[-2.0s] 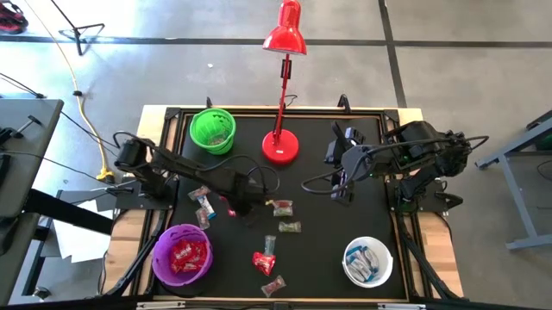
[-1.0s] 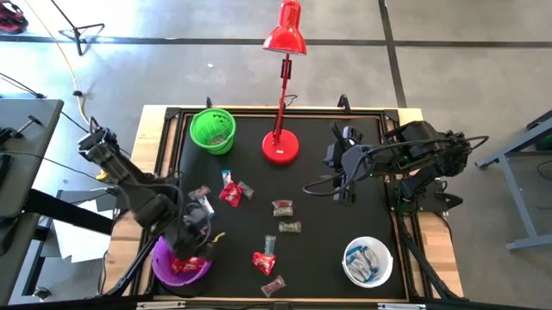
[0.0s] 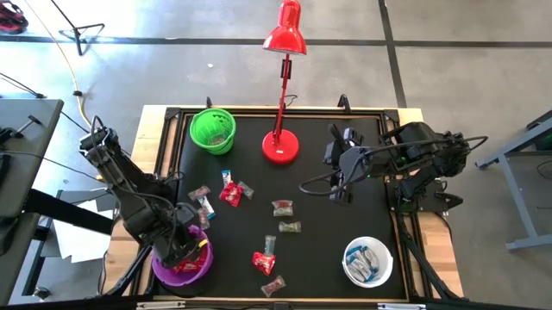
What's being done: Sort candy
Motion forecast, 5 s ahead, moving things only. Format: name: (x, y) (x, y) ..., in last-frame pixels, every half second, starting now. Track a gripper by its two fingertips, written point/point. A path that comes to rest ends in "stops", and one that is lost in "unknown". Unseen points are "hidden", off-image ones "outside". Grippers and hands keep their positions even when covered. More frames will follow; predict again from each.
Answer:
red candy packet: (231, 195) (231, 195) (231, 195) (232, 197) (232, 199) (233, 200) (233, 201) (233, 201) (235, 199) (243, 200) (226, 216)
left gripper: (196, 253)/(181, 262) (201, 246)/(184, 257) (223, 212)/(208, 224) (229, 202)/(215, 214) (236, 192)/(223, 204) (237, 193)/(225, 203) (235, 197)/(226, 204) (233, 199)/(229, 203) (234, 198)/(231, 201) (238, 197)/(235, 201) (222, 214)/(218, 218)

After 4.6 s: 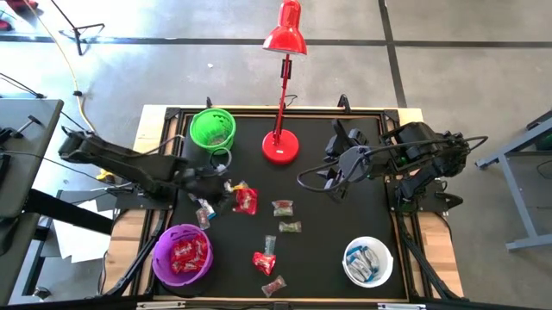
red candy packet: (245, 201) (222, 220) (198, 240) (189, 251) (188, 256) stops
left gripper: (239, 197)/(235, 201) (218, 219)/(214, 222) (197, 240)/(192, 244) (197, 243)/(188, 249) (211, 233)/(196, 243) (241, 220)/(216, 232) (276, 211)/(242, 226) (276, 215)/(249, 228) (275, 227)/(251, 238) (271, 248)/(249, 257) (269, 255)/(249, 264)
right gripper: (334, 120)/(337, 121) (333, 118)/(337, 120) (333, 116)/(337, 118) (334, 122)/(337, 124) (336, 134)/(339, 135) (347, 181)/(351, 187) (361, 239)/(363, 257) (361, 239)/(363, 257) (356, 238)/(359, 256) (347, 237)/(352, 255) (354, 234)/(360, 248)

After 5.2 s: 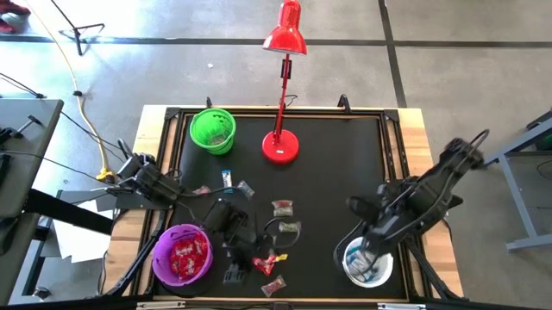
red candy packet: (264, 263) (264, 263) (264, 263) (264, 263) hidden hidden hidden hidden hidden (237, 251) (226, 245)
left gripper: (269, 254)/(249, 263) (271, 254)/(253, 263) (273, 253)/(256, 262) (271, 257)/(254, 265) (266, 259)/(253, 265) (263, 261)/(257, 265) (263, 261)/(259, 264) (267, 266)/(262, 270) (254, 257)/(249, 260) (235, 251)/(231, 255) (224, 247)/(220, 251)
right gripper: (361, 232)/(367, 245) (368, 234)/(374, 244) (374, 235)/(380, 244) (375, 239)/(382, 245) stops

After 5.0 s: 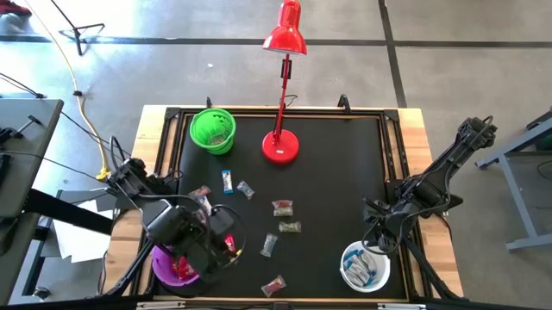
red candy packet: (226, 245) (221, 247) (209, 244) (202, 251) (196, 257) (190, 264) stops
left gripper: (224, 247)/(220, 251) (219, 247)/(215, 250) (205, 243)/(201, 246) (208, 243)/(198, 247) (210, 243)/(195, 249) (212, 244)/(191, 250) (232, 208)/(214, 219) (243, 191)/(229, 205) (225, 177)/(215, 197) (204, 160)/(195, 182) (191, 147)/(183, 169)
right gripper: (373, 240)/(380, 246) (373, 240)/(380, 246) (373, 240)/(380, 246) (374, 240)/(381, 246) (375, 239)/(382, 245) (376, 239)/(383, 245) (374, 234)/(381, 240) (356, 205)/(361, 213) (320, 176)/(324, 186) (274, 171)/(278, 182) (233, 173)/(237, 185)

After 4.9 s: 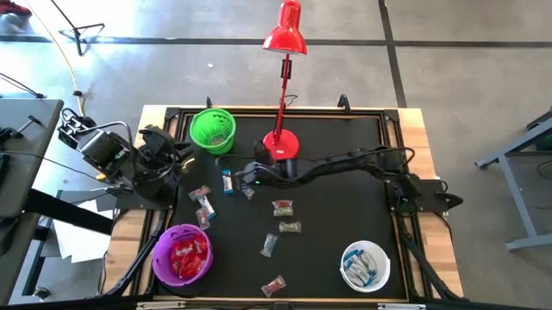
left gripper: (193, 150)/(185, 171) (185, 138)/(173, 160) (176, 128)/(166, 152) (174, 127)/(163, 154) (173, 127)/(162, 154) (173, 127)/(162, 154) (186, 140)/(173, 165) (199, 153)/(185, 177) (208, 160)/(193, 183) (212, 157)/(198, 183) (215, 156)/(200, 182)
right gripper: (235, 175)/(239, 187) (225, 164)/(229, 176) (222, 167)/(229, 177) (218, 174)/(230, 179) (220, 177)/(233, 182) (220, 181)/(234, 185) (228, 179)/(240, 188) (236, 178)/(246, 191) (241, 178)/(250, 194) (243, 183)/(251, 198) (239, 184)/(248, 200)

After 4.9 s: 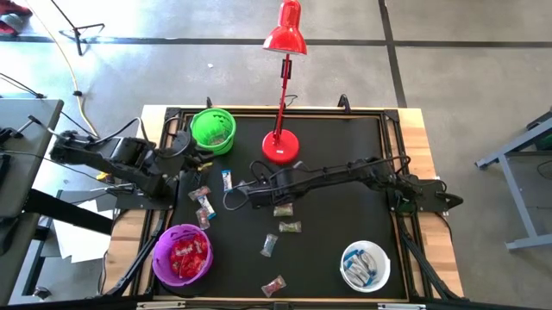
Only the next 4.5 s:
left gripper: (215, 156)/(200, 183) (215, 158)/(198, 181) (215, 158)/(197, 178) (212, 154)/(196, 170) (211, 150)/(195, 162) (215, 140)/(198, 152) (220, 139)/(202, 153) (224, 142)/(205, 155) stops
right gripper: (241, 183)/(249, 199) (234, 188)/(244, 202) (230, 190)/(240, 204) (230, 189)/(240, 203) (236, 189)/(245, 203) (269, 191)/(277, 204) (282, 197)/(290, 210) (288, 202)/(296, 215) (285, 203)/(292, 216) (282, 204)/(289, 216)

